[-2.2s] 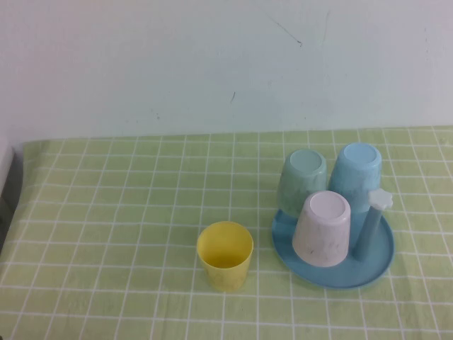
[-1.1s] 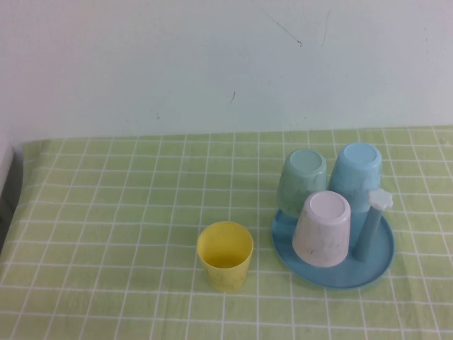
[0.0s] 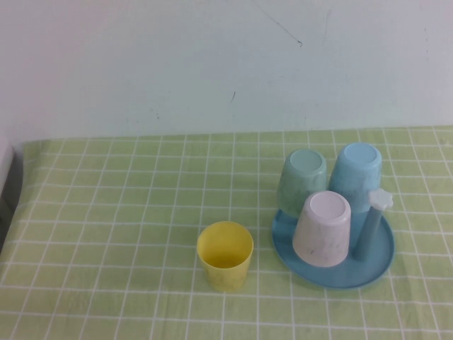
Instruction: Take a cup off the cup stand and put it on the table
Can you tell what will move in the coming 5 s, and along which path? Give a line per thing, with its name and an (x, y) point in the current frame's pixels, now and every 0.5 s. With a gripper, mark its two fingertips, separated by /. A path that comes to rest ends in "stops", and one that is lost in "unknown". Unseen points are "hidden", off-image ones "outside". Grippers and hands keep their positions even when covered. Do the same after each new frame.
yellow cup: (225, 256) (225, 256) (225, 256) (225, 256) (225, 256) (225, 256) (225, 256) (225, 256) (225, 256) (211, 248) (227, 218)
robot's left gripper: outside outside outside outside (38, 297)/(38, 297) (60, 222)/(60, 222) (146, 241)/(146, 241) (214, 223)/(246, 250) (219, 255)/(245, 278) (227, 278)/(228, 279) (230, 235)/(230, 235)

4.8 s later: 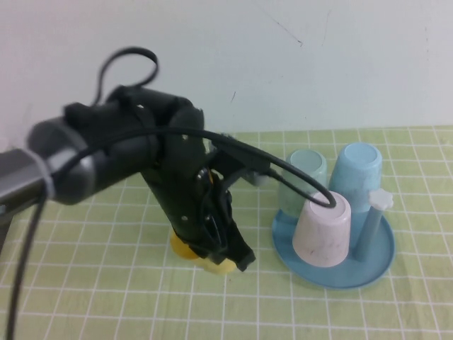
yellow cup: (203, 244) (283, 183) (392, 156) (308, 199) (231, 237) (182, 254) (177, 264) stops
pink cup: (322, 229) (322, 229) (322, 229) (322, 229) (322, 229) (322, 229) (322, 229) (322, 229) (322, 229) (324, 230) (341, 194)
robot's left gripper: (224, 261)/(225, 261) (286, 214)/(287, 214) (421, 163)/(422, 163) (425, 160)/(426, 160) (219, 248)/(220, 249) (190, 265)/(191, 265) (182, 255)/(208, 278) (273, 186)/(311, 208) (306, 203)/(345, 230) (319, 206)/(357, 232) (316, 209)/(350, 234)

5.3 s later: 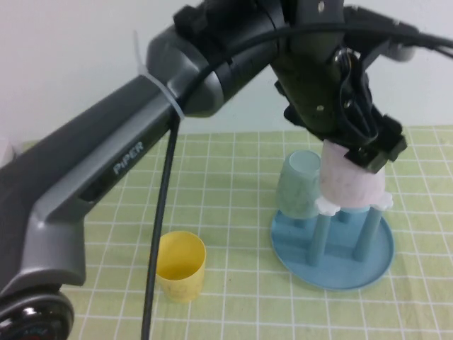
pink cup: (352, 169) (432, 115) hidden hidden hidden hidden hidden (452, 193) (426, 233) (427, 247) (424, 263)
robot's left gripper: (338, 144)/(378, 169) (405, 73)/outside outside outside outside outside outside (267, 46)/(268, 47) (191, 251)/(192, 251) (152, 289)/(152, 290) (117, 339)/(117, 339)
robot's right gripper: outside outside outside outside outside outside outside outside (416, 262)/(417, 261) (405, 266)/(406, 265) (404, 303)/(405, 302)

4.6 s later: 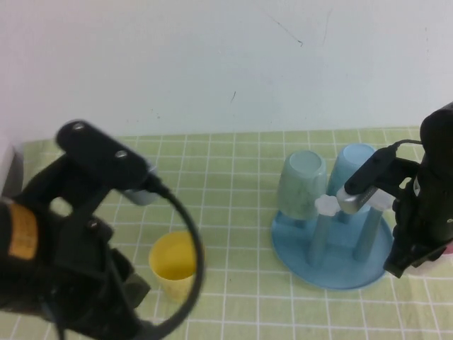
pink cup: (427, 248) (424, 266) (423, 273) stops
robot's left gripper: (144, 296)/(145, 296) (115, 339)/outside outside (143, 293)/(143, 293) (125, 284)/(125, 284) (120, 294)/(120, 294) (120, 294)/(120, 294) outside outside outside outside
robot's right gripper: (406, 266)/(407, 265) (403, 303)/(404, 302) (390, 305)/(410, 286) (450, 247)/outside outside outside outside stops

